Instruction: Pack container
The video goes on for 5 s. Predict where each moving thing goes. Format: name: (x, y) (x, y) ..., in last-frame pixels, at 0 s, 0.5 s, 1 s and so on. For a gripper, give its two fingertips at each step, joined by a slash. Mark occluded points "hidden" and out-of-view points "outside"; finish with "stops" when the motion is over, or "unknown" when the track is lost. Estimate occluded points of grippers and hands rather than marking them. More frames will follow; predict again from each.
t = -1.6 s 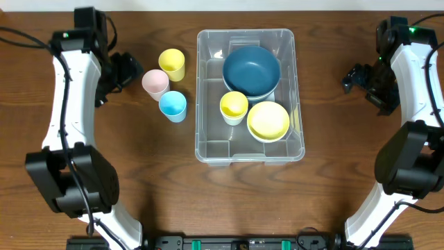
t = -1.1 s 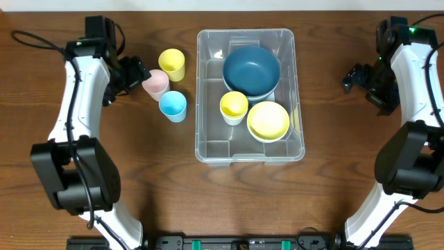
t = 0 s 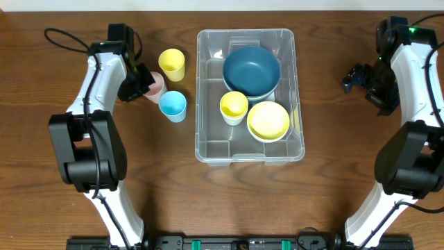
pink cup: (155, 87) (184, 90) (213, 93) (236, 96) (234, 101) stops
robot's left gripper: (142, 93)/(143, 92) (106, 92)/(107, 92) (169, 76)/(169, 76) (221, 98)/(222, 98) (217, 100)/(218, 100) (198, 91)/(234, 89) (124, 101)/(163, 86) (133, 109)/(166, 94) (138, 117)/(169, 104) (149, 116)/(167, 108) (159, 113)/(163, 111)

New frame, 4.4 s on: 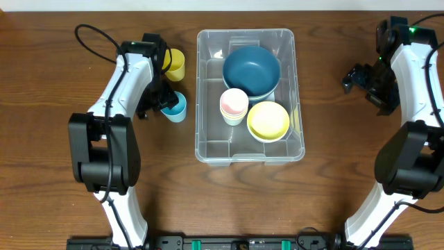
light blue cup: (173, 106) (173, 105) (165, 105) (168, 85) (214, 92) (233, 106) (234, 126) (233, 128) (234, 135) (225, 141) (237, 136)
robot's left gripper: (147, 118)/(168, 108) (157, 112)/(164, 109) (156, 114)/(156, 113) (154, 90)/(154, 89) (215, 92)/(215, 92) (218, 107)/(219, 107) (219, 130)/(220, 130) (217, 130)/(218, 130) (218, 135)/(219, 135) (220, 134)/(222, 134) (218, 134)/(224, 134)

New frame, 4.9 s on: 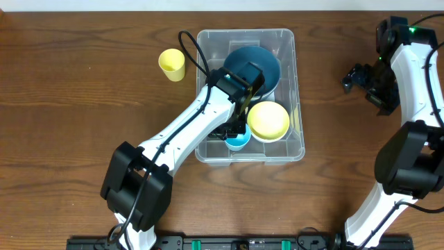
yellow cup: (172, 65) (172, 65) (172, 65) (172, 65) (172, 65) (170, 66) (168, 68) (173, 63) (211, 93) (231, 115) (235, 122)
robot's left gripper: (218, 134)/(224, 134) (208, 119)/(227, 119) (140, 68)/(175, 52) (145, 68)/(172, 50) (147, 78)/(172, 60) (146, 87)/(168, 70) (157, 77)/(157, 76) (149, 65)/(150, 65) (202, 102)/(203, 102) (219, 116)/(220, 116) (218, 122)/(219, 122)

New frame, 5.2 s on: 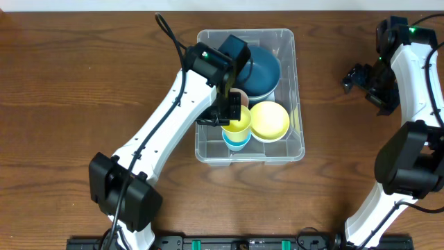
yellow cup: (237, 124) (238, 126) (236, 132) stops
robot's left gripper: (221, 123)/(222, 123) (222, 128)/(223, 128) (218, 125)/(230, 126) (197, 112)/(232, 112) (172, 111)/(215, 109) (184, 104)/(224, 115) (155, 117)/(192, 126) (137, 141)/(174, 147) (130, 146)/(166, 149) (126, 144)/(162, 145) (124, 144)/(159, 144)

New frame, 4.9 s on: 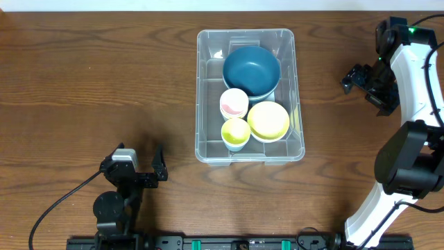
robot's right gripper: (349, 93)/(377, 113) (349, 93)/(377, 113) (349, 93)/(377, 113) (319, 75)/(356, 92) (339, 86)/(383, 101) (350, 110)/(388, 117) (332, 130)/(372, 123) (331, 135)/(372, 126) (319, 138)/(359, 127) (317, 141)/(354, 135) (319, 141)/(355, 137)

